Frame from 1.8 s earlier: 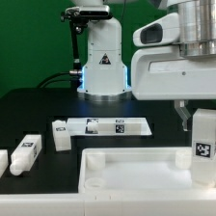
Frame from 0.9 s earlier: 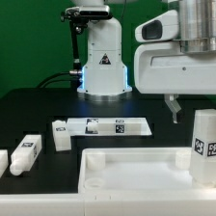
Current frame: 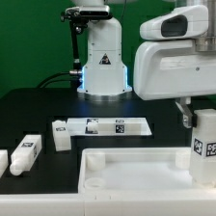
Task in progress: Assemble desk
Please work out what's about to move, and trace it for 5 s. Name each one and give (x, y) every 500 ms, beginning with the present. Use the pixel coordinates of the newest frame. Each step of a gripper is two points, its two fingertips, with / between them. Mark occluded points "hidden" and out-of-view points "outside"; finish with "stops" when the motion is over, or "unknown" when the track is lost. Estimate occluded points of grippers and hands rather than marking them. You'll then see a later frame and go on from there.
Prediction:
gripper: (195, 126)/outside (198, 124)/outside (197, 124)/(214, 128) (204, 124)/(209, 129) (199, 120)/outside (191, 123)/outside (198, 126)/outside (199, 125)/outside (202, 125)/(214, 129) (190, 125)/outside (182, 129)/outside

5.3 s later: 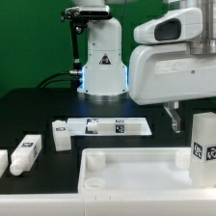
gripper: (182, 131)/outside (194, 128)/(214, 128) (197, 126)/(213, 130) (206, 125)/(209, 131) (202, 124)/outside (192, 127)/outside (187, 131)/outside (197, 130)/outside (192, 128)/(205, 133) (195, 127)/(201, 133) (197, 127)/(198, 134)

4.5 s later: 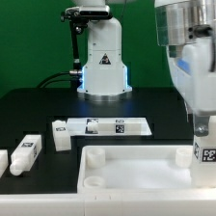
gripper: (195, 127)/(201, 133) (197, 127)/(198, 134) (201, 99)/(207, 110) (199, 100)/(208, 110) (172, 94)/(191, 101) (159, 102)/(188, 106) (142, 109)/(177, 111) (140, 110)/(177, 107) (131, 111)/(165, 106) (117, 112)/(138, 108) (131, 119)/(141, 111)

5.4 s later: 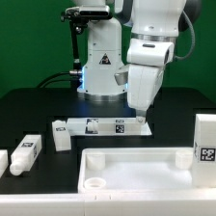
white table leg with tags: (115, 127) (115, 127) (115, 127) (115, 127) (118, 127) (130, 127) (146, 127) (144, 128) (142, 130) stops
gripper: (142, 123)/(147, 113) (131, 125)/(139, 115) (124, 127)/(133, 117) (125, 132)/(134, 122) (124, 130)/(130, 124) (138, 130)/(145, 126) (145, 128)/(155, 127) (135, 132)/(148, 133) (129, 129)/(153, 132) (121, 123)/(151, 126) (120, 124)/(150, 125)

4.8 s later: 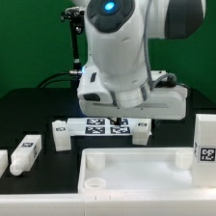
white table leg with tags: (142, 130) (142, 130) (142, 130) (142, 130) (142, 130) (140, 130) (131, 114) (125, 96) (117, 97) (107, 98) (99, 103)
gripper: (121, 124)/(152, 125) (119, 126)/(149, 127) (123, 128)/(153, 131) (125, 131)/(153, 135) (128, 132)/(150, 136) (132, 129)/(144, 131) (118, 107)/(132, 107) (109, 83)/(126, 81) (107, 81)/(125, 79) (93, 67)/(113, 65) (87, 71)/(108, 70)

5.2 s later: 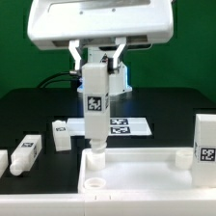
white table leg with tags: (206, 152) (206, 152) (206, 152) (203, 151) stops
white table leg with tags: (97, 106) (96, 123) (96, 140) (92, 141) (93, 145) (87, 146) (81, 146) (81, 146) (81, 146) (82, 147) (85, 147)
gripper: (86, 73)/(107, 73) (84, 98)/(104, 99) (87, 107)/(107, 108) (84, 109)/(104, 109) (85, 114)/(105, 115) (78, 114)/(110, 116) (56, 101)/(101, 100) (68, 103)/(112, 98) (69, 109)/(115, 105) (53, 114)/(99, 111) (64, 123)/(100, 121)

